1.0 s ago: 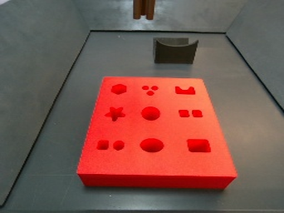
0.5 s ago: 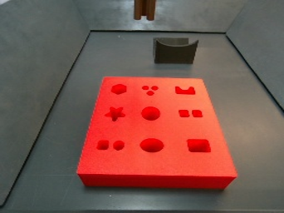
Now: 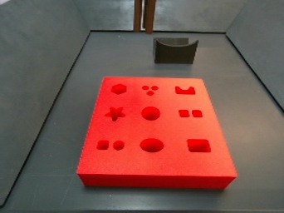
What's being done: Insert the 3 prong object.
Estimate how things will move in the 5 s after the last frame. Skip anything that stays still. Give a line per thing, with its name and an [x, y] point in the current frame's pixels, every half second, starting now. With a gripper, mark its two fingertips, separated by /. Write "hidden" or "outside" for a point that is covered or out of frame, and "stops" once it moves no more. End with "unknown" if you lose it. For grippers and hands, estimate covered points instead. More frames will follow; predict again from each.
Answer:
brown three-prong peg: [145, 9] [144, 13] [148, 11] [151, 10] [151, 10] [148, 11] [145, 13] [142, 15] [146, 22] [157, 43] [155, 55]
gripper: outside outside outside outside outside outside outside outside [137, 1]/[161, 1] [146, 36]/[167, 37] [144, 45]/[164, 46]

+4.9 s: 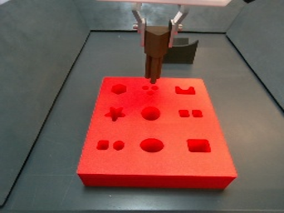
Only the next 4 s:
brown three-prong peg: [156, 52] [154, 65] [153, 68] [153, 71] [153, 75] [153, 79] [153, 83] [153, 84] [155, 86]
red block with shaped holes: [154, 130] [154, 130] [154, 130] [154, 130] [155, 130] [155, 131] [156, 131] [157, 133] [159, 136]
gripper: [145, 44]/[165, 45] [144, 57]/[163, 58] [145, 57]/[164, 58] [143, 60]/[162, 61] [143, 72]/[161, 73] [144, 77]/[161, 78] [143, 77]/[161, 79] [143, 77]/[160, 79] [145, 81]/[163, 82]

